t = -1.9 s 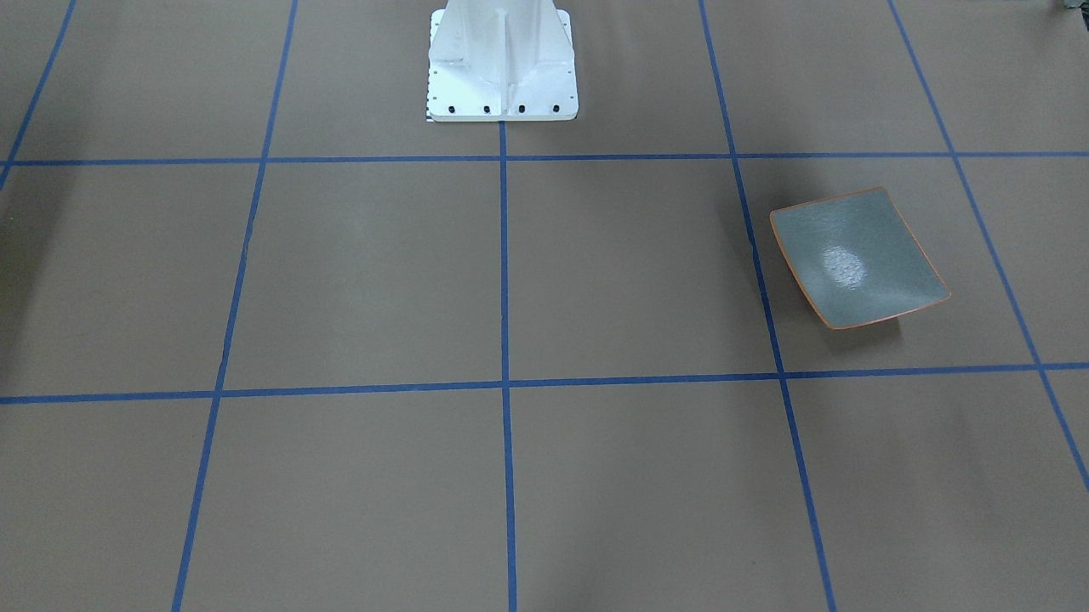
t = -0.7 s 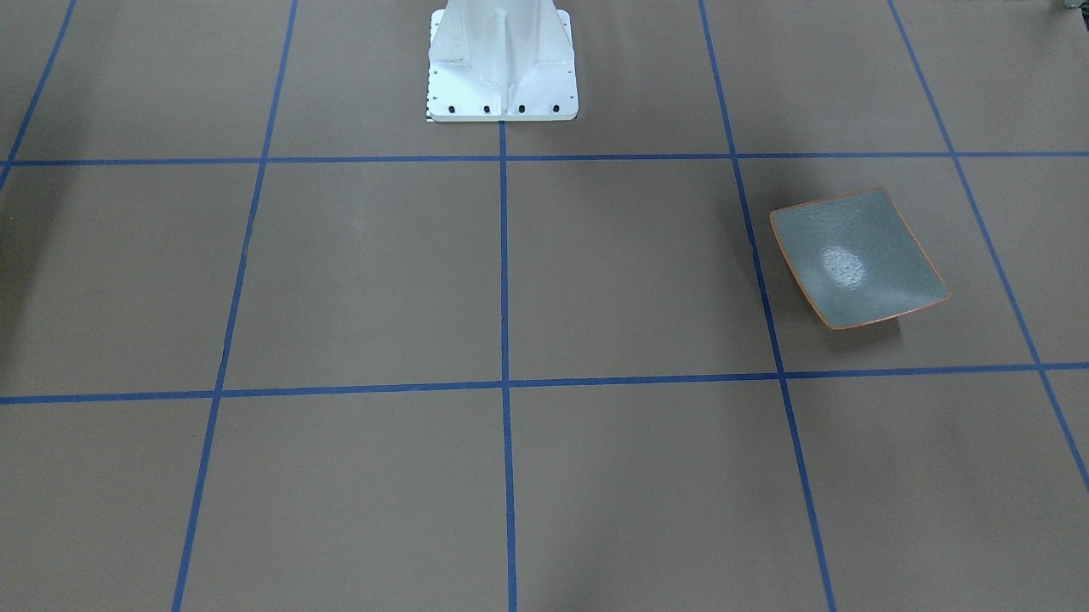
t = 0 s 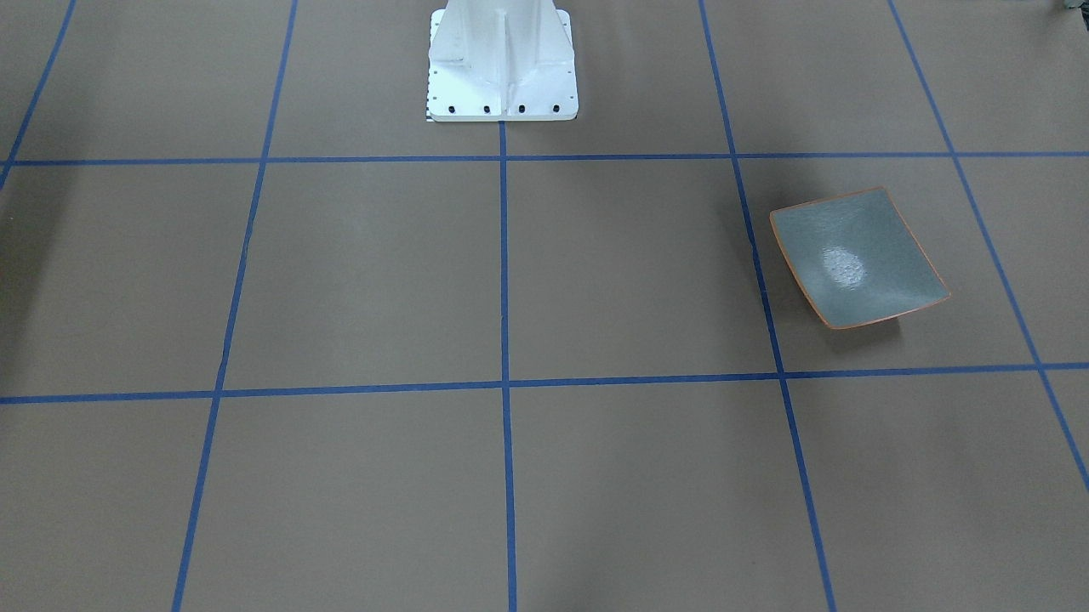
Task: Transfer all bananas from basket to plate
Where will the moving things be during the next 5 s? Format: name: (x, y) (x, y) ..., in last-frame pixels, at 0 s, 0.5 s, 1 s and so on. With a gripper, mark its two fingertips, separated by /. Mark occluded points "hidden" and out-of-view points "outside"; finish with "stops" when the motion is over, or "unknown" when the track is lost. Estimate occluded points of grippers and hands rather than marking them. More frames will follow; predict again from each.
curved yellow banana: hidden hidden hidden hidden (165, 345) (247, 326) (336, 305) (381, 293) (425, 282) (437, 288) (439, 293)
robot's left gripper: outside outside outside outside outside (1010, 382)/(968, 392) (830, 390)/(796, 403) (681, 355)/(660, 374) (632, 338)/(617, 361) (599, 324)/(587, 352) (543, 315)/(531, 341)
robot's right gripper: outside outside outside outside (52, 308)/(15, 318) (273, 289)/(244, 297) (352, 263)/(324, 271) (387, 238)/(359, 248) (432, 234)/(404, 247) (441, 256)/(411, 269) (444, 261)/(414, 273)

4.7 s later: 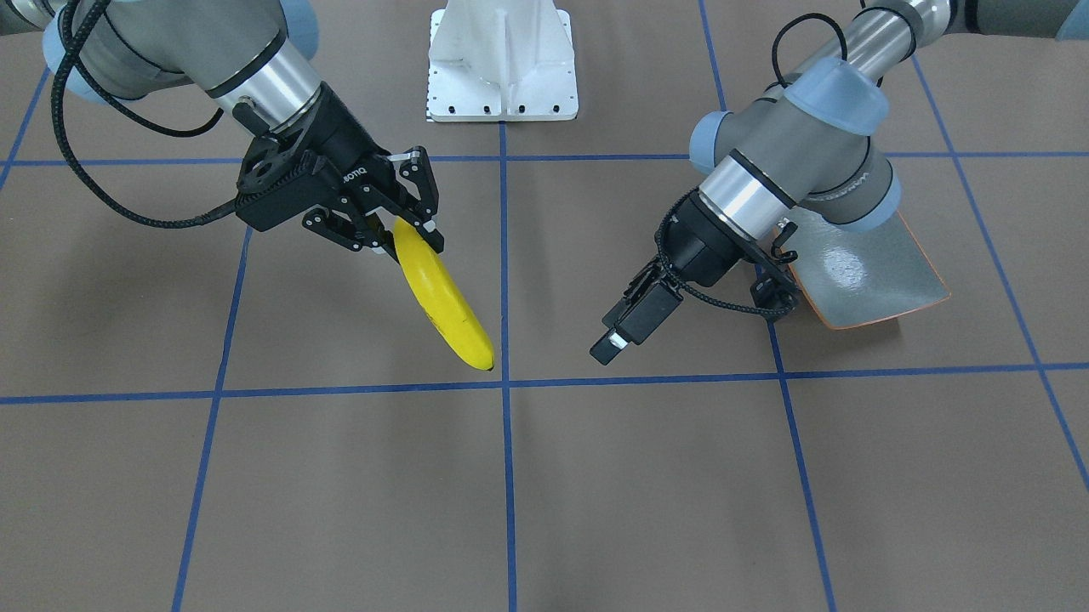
robot's left gripper: (577, 320)/(565, 346) (535, 316)/(523, 343) (510, 306)/(494, 332) (481, 287)/(460, 312) (470, 284)/(447, 308) (467, 283)/(444, 307) (461, 282)/(437, 305) (459, 286)/(436, 309) (451, 292)/(433, 310) stops
robot's right gripper: (441, 260)/(412, 272) (446, 258)/(416, 271) (450, 251)/(421, 265) (446, 256)/(416, 269) (448, 253)/(418, 266) (446, 242)/(416, 256) (442, 243)/(412, 257) (443, 241)/(413, 255) (442, 241)/(413, 255) (448, 234)/(409, 253) (456, 217)/(387, 250)

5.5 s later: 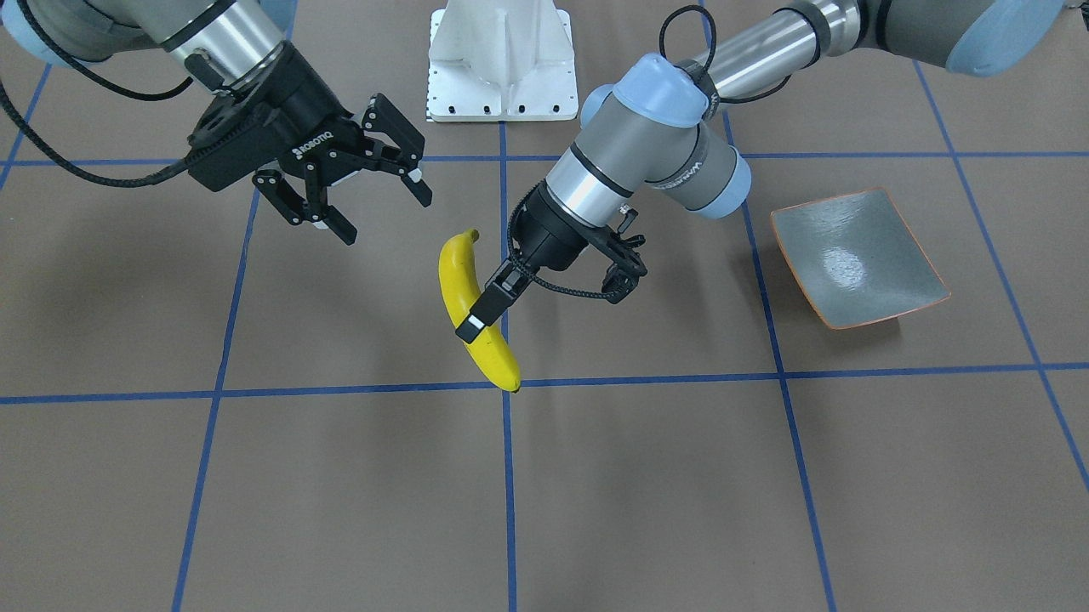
curved yellow banana: (473, 313) (592, 288) (705, 272) (808, 271) (866, 268) (864, 264) (851, 264) (852, 261) stops
robot's left gripper: (475, 321)/(464, 334) (573, 301)/(558, 314) (716, 266)/(696, 281) (842, 261)/(819, 277) (883, 252)/(858, 267) (871, 253)/(847, 267) (885, 246)/(843, 270) (902, 250)/(842, 281) (928, 286)/(862, 317) (911, 307)/(844, 336) (900, 324)/(835, 351)
robot's right gripper: (429, 208)/(360, 242) (320, 254)/(249, 279) (210, 311)/(125, 325) (156, 316)/(67, 326) (145, 315)/(56, 325) (143, 316)/(55, 326) (146, 315)/(59, 325) (126, 320)/(36, 329) (26, 317)/outside outside outside

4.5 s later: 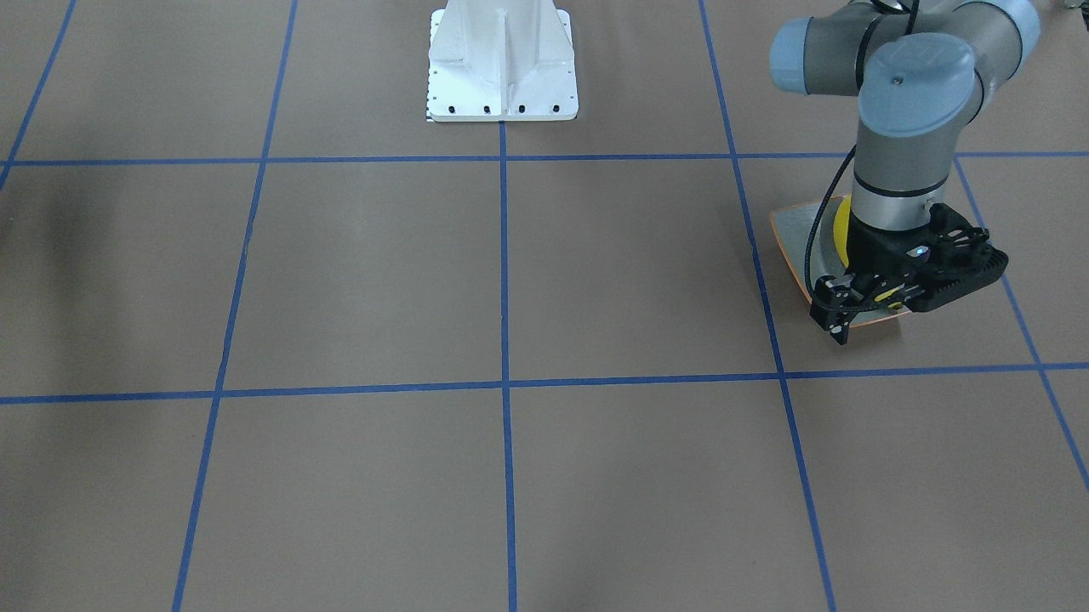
robot's left gripper: (910, 307)/(843, 336) (900, 325)/(835, 352) (895, 343)/(831, 369) (890, 356)/(828, 382) (886, 366)/(825, 391) stops

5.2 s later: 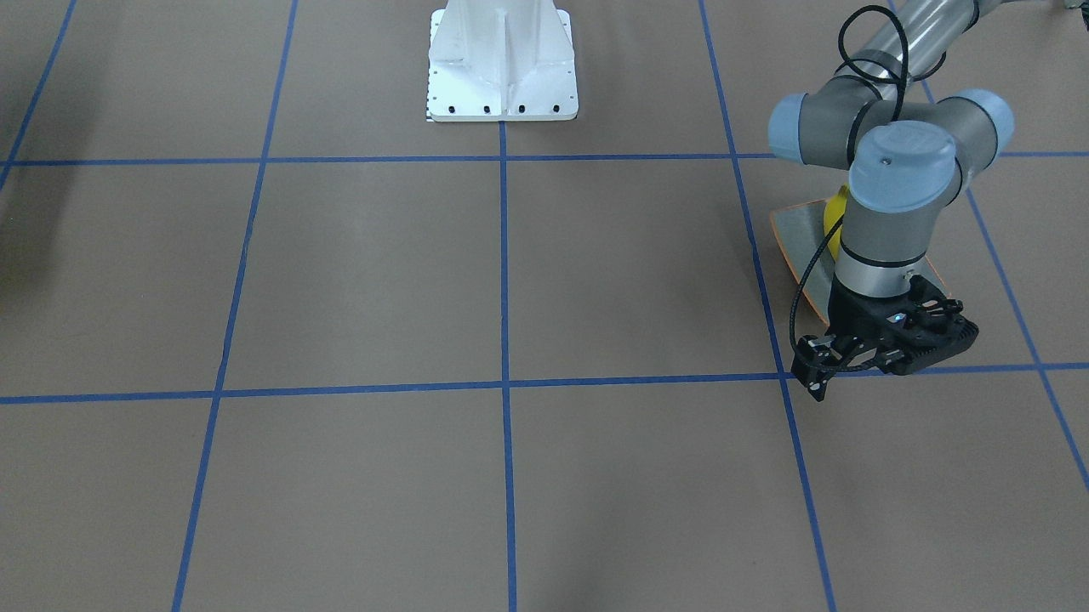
robot's left gripper: (881, 369)/(819, 394) (881, 369)/(819, 393) (880, 369)/(819, 393) (880, 368)/(818, 392) (879, 368)/(817, 392) (877, 367)/(816, 391) (876, 366)/(815, 391) (877, 366)/(816, 390) (874, 367)/(813, 391) (855, 377)/(794, 400) (791, 384)/(735, 402)
robot's right gripper: outside outside outside outside outside outside outside outside outside (99, 235)/(68, 246) (267, 227)/(237, 237)

